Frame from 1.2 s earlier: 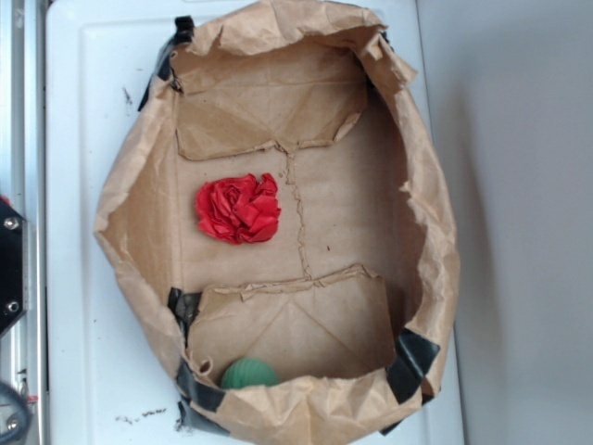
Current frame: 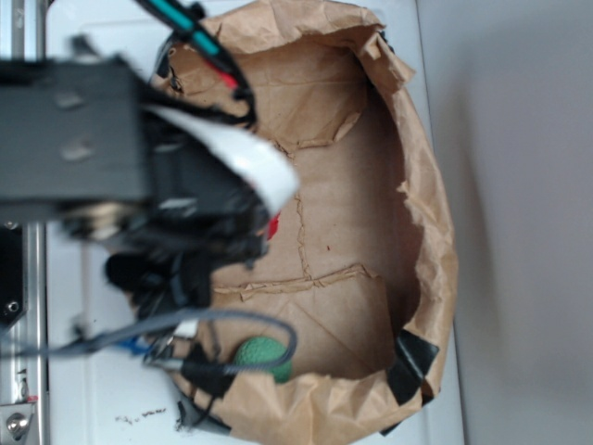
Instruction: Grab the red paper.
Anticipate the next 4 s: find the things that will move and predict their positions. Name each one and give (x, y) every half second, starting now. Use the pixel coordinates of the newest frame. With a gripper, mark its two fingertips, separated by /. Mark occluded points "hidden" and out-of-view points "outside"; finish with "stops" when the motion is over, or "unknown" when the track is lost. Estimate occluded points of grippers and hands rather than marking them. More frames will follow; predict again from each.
green dimpled ball: (262, 364) (261, 360) (262, 358) (262, 357) (262, 357) (262, 357) (262, 355) (276, 332) (284, 319)
robot's right gripper: (204, 205)/(184, 311) (143, 171)/(119, 276) (144, 171)/(120, 276) (282, 126)/(272, 221) (316, 150)/(302, 235) (266, 203)/(241, 291) (277, 200)/(255, 276) (280, 205)/(262, 268) (198, 224)/(172, 305)

